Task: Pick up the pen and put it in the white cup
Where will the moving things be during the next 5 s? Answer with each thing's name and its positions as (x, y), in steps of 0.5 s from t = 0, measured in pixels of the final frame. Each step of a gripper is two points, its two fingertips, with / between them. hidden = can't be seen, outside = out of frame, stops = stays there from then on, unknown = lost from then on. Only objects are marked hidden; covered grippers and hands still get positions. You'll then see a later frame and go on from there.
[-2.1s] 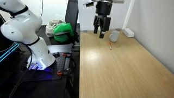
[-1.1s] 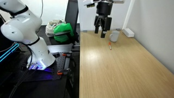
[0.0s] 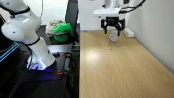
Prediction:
gripper: (119, 35)/(107, 34) (117, 33)/(105, 32) (115, 31)/(104, 31) (114, 31)/(104, 32) (113, 31)/(105, 32) (114, 31)/(105, 33) (116, 33)/(107, 35) (114, 36)/(106, 37) (114, 38)/(106, 40) (116, 42)/(108, 43) (116, 45)/(108, 45)

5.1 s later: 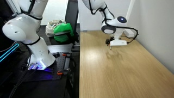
pen with orange cap: (110, 46) (110, 46) (110, 46) (112, 46) (115, 41) (118, 37) (117, 33) (116, 29) (116, 25) (116, 24) (117, 25)
gripper: (116, 45)/(108, 46) (115, 47)/(108, 47) (114, 47)/(109, 47) (113, 47)/(112, 47) (116, 43)/(115, 43) (118, 41)/(117, 41) (118, 39)/(117, 39) (118, 32)/(117, 32) (117, 26)/(116, 26) (117, 25)/(116, 25) (118, 26)/(117, 26)

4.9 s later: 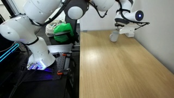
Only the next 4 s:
pen with orange cap: (117, 24) (118, 26) (118, 26) (119, 26) hidden hidden (116, 36) stops
gripper: (118, 26)/(117, 26) (119, 26)/(118, 26) (120, 25)/(119, 25) (121, 26)/(119, 26) (118, 26)/(117, 26) (119, 26)/(114, 26) (119, 23)/(112, 23) (119, 21)/(112, 22) (119, 21)/(112, 22)

